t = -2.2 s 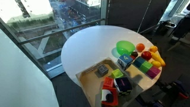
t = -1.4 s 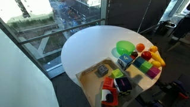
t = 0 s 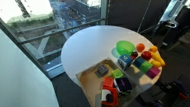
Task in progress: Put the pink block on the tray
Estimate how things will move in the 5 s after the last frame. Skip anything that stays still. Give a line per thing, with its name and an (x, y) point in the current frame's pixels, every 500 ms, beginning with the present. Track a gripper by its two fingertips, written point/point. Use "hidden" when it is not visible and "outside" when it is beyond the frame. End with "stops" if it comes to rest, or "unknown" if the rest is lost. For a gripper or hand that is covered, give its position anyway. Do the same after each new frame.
gripper: (173, 44)/(163, 49) (167, 51)/(157, 57) (168, 55)/(158, 60) (168, 62)/(156, 66) (166, 65)/(155, 70) (161, 65)/(152, 71) (161, 65)/(152, 71) (160, 66)/(151, 71) (157, 66)/(148, 71) (155, 69)/(148, 73) (154, 69)/(149, 72)

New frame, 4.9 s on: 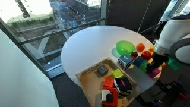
pink block: (153, 72) (149, 70) (144, 68) (139, 66) (128, 66) (118, 66) (110, 67) stops
gripper: (154, 70)/(149, 73) (155, 68)/(150, 71) (149, 65)/(144, 68) (140, 63)/(134, 67) (129, 58)/(123, 61) (120, 59)/(113, 61) (118, 60)/(108, 63) (123, 60)/(112, 64) (136, 56)/(124, 61) (152, 51)/(139, 57) (168, 48)/(154, 54)

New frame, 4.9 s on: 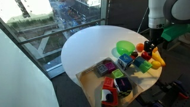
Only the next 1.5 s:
gripper: (164, 49)/(151, 55) (178, 43)/(164, 49) (186, 37)/(175, 43) outside/(180, 41)

